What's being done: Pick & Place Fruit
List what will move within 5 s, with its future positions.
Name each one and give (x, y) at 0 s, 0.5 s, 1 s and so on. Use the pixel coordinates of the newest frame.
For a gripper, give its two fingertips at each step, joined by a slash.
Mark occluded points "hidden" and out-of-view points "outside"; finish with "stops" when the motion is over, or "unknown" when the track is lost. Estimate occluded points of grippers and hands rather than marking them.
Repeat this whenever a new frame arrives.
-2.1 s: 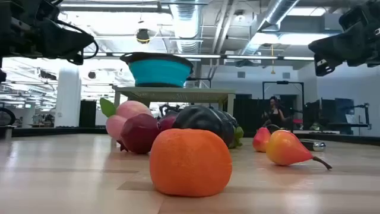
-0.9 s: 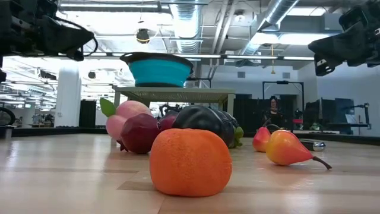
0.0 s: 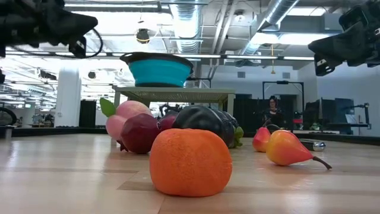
pink peach with leaf: (129, 121) (129, 121) (132, 120) (135, 120) (138, 119) (135, 70) (132, 20) hidden hidden (158, 45) hidden
robot's left gripper: (99, 22)/(99, 22) (112, 48)/(108, 46) (121, 79)/(101, 70) (126, 110)/(127, 111) (142, 122)/(148, 122) (145, 123)/(151, 123) (139, 65)/(137, 48) outside outside (155, 44)/(163, 45) (160, 66)/(167, 69)
robot's right gripper: (310, 46)/(309, 47) (309, 42)/(308, 43) (312, 23)/(311, 24) (317, 19)/(315, 20) stops

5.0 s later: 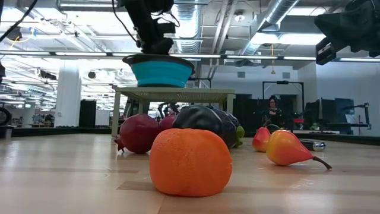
black-handled knife: (302, 145) (302, 145) (302, 145) (302, 145) (302, 145) (302, 145) (302, 145) (302, 145) (302, 145) (305, 145) (301, 117)
robot's left gripper: (160, 66)/(167, 69) (157, 75)/(165, 80) (157, 76)/(165, 80) (157, 75)/(167, 79) (151, 34)/(162, 32) outside outside (126, 21)/outside (123, 36)/(123, 10) stops
robot's right gripper: (317, 20)/(315, 21) (317, 20)/(315, 21) (317, 20)/(315, 21) (317, 20)/(315, 21) (317, 19)/(315, 20) (310, 13)/(308, 15) (301, 18)/(300, 20) (258, 39)/(257, 42) (287, 115)/(298, 120) (293, 148)/(302, 147) (307, 131)/(311, 131)

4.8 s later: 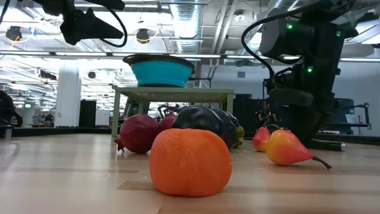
black-handled knife: (310, 144) (287, 76) (236, 61) (216, 77) (209, 83) (209, 83) (208, 87) hidden hidden hidden hidden
red pear: (262, 140) (262, 140) (262, 140) (262, 140) (262, 140) (262, 140) (262, 140) (262, 140) (262, 140) (262, 140) (256, 130)
robot's left gripper: (123, 35)/(124, 8) (124, 34)/(125, 6) (125, 32)/(127, 5) (125, 31)/(127, 4) (126, 30)/(128, 2) (126, 29)/(128, 0) (126, 28)/outside (126, 28)/outside (127, 27)/outside (127, 27)/outside (128, 28)/(132, 2)
robot's right gripper: (295, 148)/(300, 148) (289, 71)/(294, 77) (227, 62)/(232, 67) (205, 79)/(210, 84) (203, 79)/(207, 85) (204, 80)/(208, 86) (202, 78)/(209, 87) (209, 66)/(217, 75) (253, 39)/(252, 45) (267, 127)/(259, 123) (261, 126)/(258, 126)

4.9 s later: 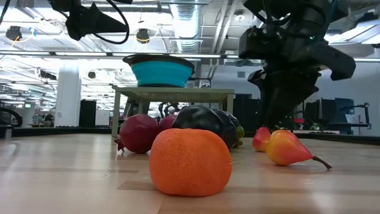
red pear: (262, 140) (231, 91) (180, 22) hidden hidden hidden hidden hidden hidden hidden hidden
robot's left gripper: (128, 28)/(132, 2) (128, 28)/(132, 1) (129, 28)/(133, 1) (129, 28)/(133, 2) (129, 28)/(133, 2) (129, 28)/(133, 2) (129, 28)/(133, 2) (127, 26)/outside (132, 26)/outside (152, 56)/(132, 39) (142, 134)/(121, 135)
robot's right gripper: (264, 127)/(259, 126) (266, 127)/(266, 127) outside (172, 50)/(172, 51) (173, 77)/(173, 77) (172, 77)/(173, 77) (173, 67)/(176, 68) (192, 12)/(193, 13) (243, 43)/(242, 45) (241, 94)/(241, 96) (228, 107)/(228, 109)

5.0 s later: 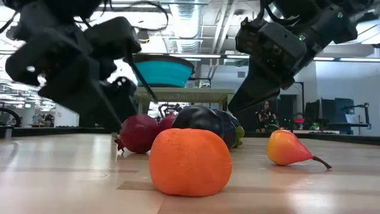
dark red pomegranate: (139, 134) (134, 117) (139, 65) (150, 1) hidden hidden hidden (180, 9) hidden hidden hidden
robot's left gripper: (142, 134)/(121, 135) (140, 150)/(125, 153) (141, 67)/(133, 47) outside outside outside outside outside outside outside outside
robot's right gripper: (228, 107)/(228, 109) (213, 74)/(214, 78) (194, 34)/(193, 42) outside outside outside outside (166, 18)/(159, 36) outside/(176, 11) outside outside

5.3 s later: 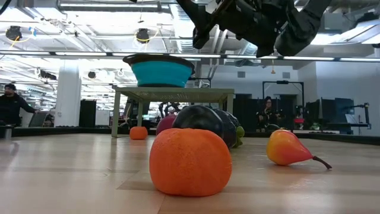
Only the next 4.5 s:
dark red pomegranate: hidden (182, 0) (153, 4) (140, 22) hidden hidden hidden hidden hidden hidden
robot's left gripper: outside outside (161, 14)/outside (137, 27)/(142, 16) (142, 63)/(148, 59) (142, 68)/(149, 66) (138, 75)/(145, 73) (141, 75)/(149, 73) (142, 67)/(150, 64) (140, 33)/(147, 28)
robot's right gripper: outside outside/(177, 26) (190, 33)/(179, 61) (186, 13)/(173, 50) (183, 15)/(172, 51) stops

